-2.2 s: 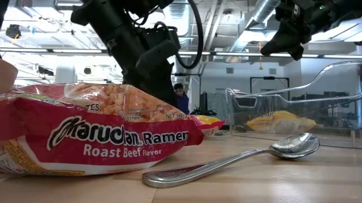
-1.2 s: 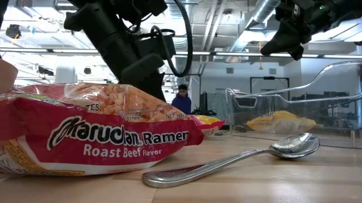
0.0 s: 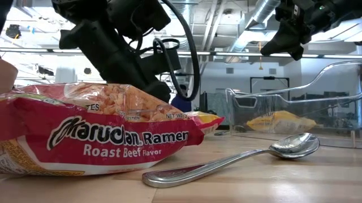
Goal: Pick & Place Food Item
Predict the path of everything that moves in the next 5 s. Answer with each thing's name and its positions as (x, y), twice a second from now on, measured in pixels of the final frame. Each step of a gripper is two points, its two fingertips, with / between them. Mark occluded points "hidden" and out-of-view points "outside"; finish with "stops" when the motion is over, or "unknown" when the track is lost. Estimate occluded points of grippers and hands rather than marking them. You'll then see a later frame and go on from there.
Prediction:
pink and yellow ramen packet: (188, 123) (191, 124) (190, 124) (190, 123) (192, 123) (194, 115) (193, 84) (199, 69) (206, 59) (214, 49) (218, 50)
robot's left gripper: (171, 133)/(177, 140) (171, 130)/(175, 134) (170, 133)/(176, 138) (171, 133)/(175, 137) (172, 134)/(174, 136) (179, 109)/(179, 109) (183, 49)/(183, 49) (190, 34)/(190, 34) (197, 31)/(197, 31) (205, 18)/(205, 18) (211, 21)/(211, 21)
robot's right gripper: (261, 53)/(261, 53) (261, 53)/(261, 53) (261, 53)/(261, 53) (261, 53)/(261, 53) (261, 53)/(261, 53) (261, 53)/(261, 53) (261, 53)/(261, 53) (261, 50)/(261, 50) (260, 27)/(260, 27) (261, 23)/(259, 26) (262, 9)/(256, 18)

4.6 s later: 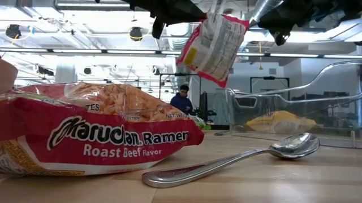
pink and yellow ramen packet: (213, 49) (219, 50) (223, 51) (223, 50) (235, 54) (254, 58) (270, 56) (273, 80) (269, 96) (264, 105) (257, 106)
robot's left gripper: (205, 17)/(205, 17) (212, 22)/(212, 22) (214, 17)/(214, 17) (214, 18)/(214, 18) (214, 18)/(214, 17) (210, 21)/(216, 9) (210, 17)/(216, 4) stops
robot's right gripper: (260, 21)/(258, 24) (263, 11)/(254, 22) (254, 22)/(245, 34) (251, 25)/(246, 31) (248, 29)/(248, 29) (251, 27)/(251, 27) (273, 28)/(273, 28) (273, 54)/(273, 54) (272, 73)/(272, 73) (260, 82)/(260, 82) (254, 83)/(254, 83)

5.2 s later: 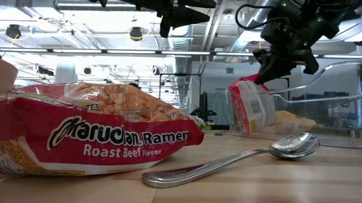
robot's left gripper: (210, 18)/(215, 6) (210, 18)/(215, 6) (210, 18)/(215, 6) (210, 18)/(215, 6) (210, 18)/(215, 6) (210, 18)/(215, 6) (210, 18)/(215, 6) (188, 44)/(194, 46) (167, 74)/(170, 79) (158, 93)/(160, 98) (155, 103)/(156, 109)
robot's right gripper: (254, 84)/(254, 84) (254, 85)/(253, 84) (254, 85)/(253, 85) (254, 86)/(253, 85) (256, 86)/(251, 84) (258, 65)/(253, 64) (262, 40)/(262, 45) stops

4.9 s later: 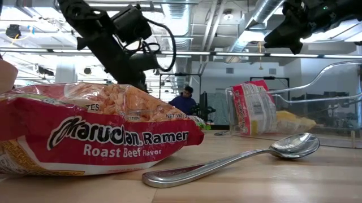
green and yellow ramen packet: (181, 122) (181, 122) (181, 122) (182, 122) (182, 122) (182, 122) (182, 120) (179, 109) (181, 99) (185, 84) (199, 51)
robot's left gripper: (152, 102)/(153, 108) (153, 118)/(155, 125) (154, 118)/(156, 125) (154, 124)/(155, 130) (153, 123)/(155, 129) (154, 125)/(155, 127) (156, 126)/(156, 126) (166, 95)/(166, 95) (173, 70)/(173, 70) (180, 54)/(180, 54) (189, 17)/(189, 17)

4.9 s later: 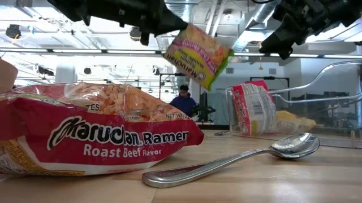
green and yellow ramen packet: (198, 56) (203, 32) (215, 37) (227, 42) (227, 43) (227, 44) (230, 46) (242, 52) (254, 58) (264, 61) (270, 60)
robot's left gripper: (188, 25)/(188, 25) (190, 1)/(190, 1) (197, 7)/(197, 7) (217, 10)/(217, 10) (218, 12)/(218, 12) (218, 13)/(218, 13) (217, 14)/(219, 12) (213, 10)/(216, 3) (209, 8)/(213, 1) stops
robot's right gripper: (261, 45)/(259, 51) (262, 27)/(258, 33) (264, 18)/(254, 31) (256, 26)/(247, 40) (256, 39)/(250, 47) (253, 43)/(253, 45) (255, 44)/(255, 44) (273, 44)/(273, 44) (286, 53)/(286, 53) (283, 43)/(283, 43) (297, 50)/(297, 50)

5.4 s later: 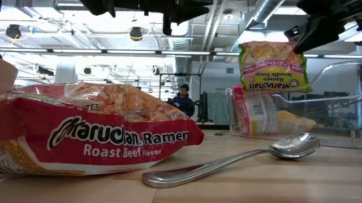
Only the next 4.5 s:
green and yellow ramen packet: (274, 67) (274, 67) (289, 57) (290, 90) (284, 98) (277, 105) (273, 107) (270, 105) (270, 108) (270, 109)
robot's right gripper: (294, 53)/(294, 53) (294, 52)/(294, 52) (301, 48)/(301, 48) (288, 67)/(288, 67) (284, 73)/(284, 73) (283, 80)/(283, 80) (279, 92)/(279, 92) (274, 90)/(274, 90) stops

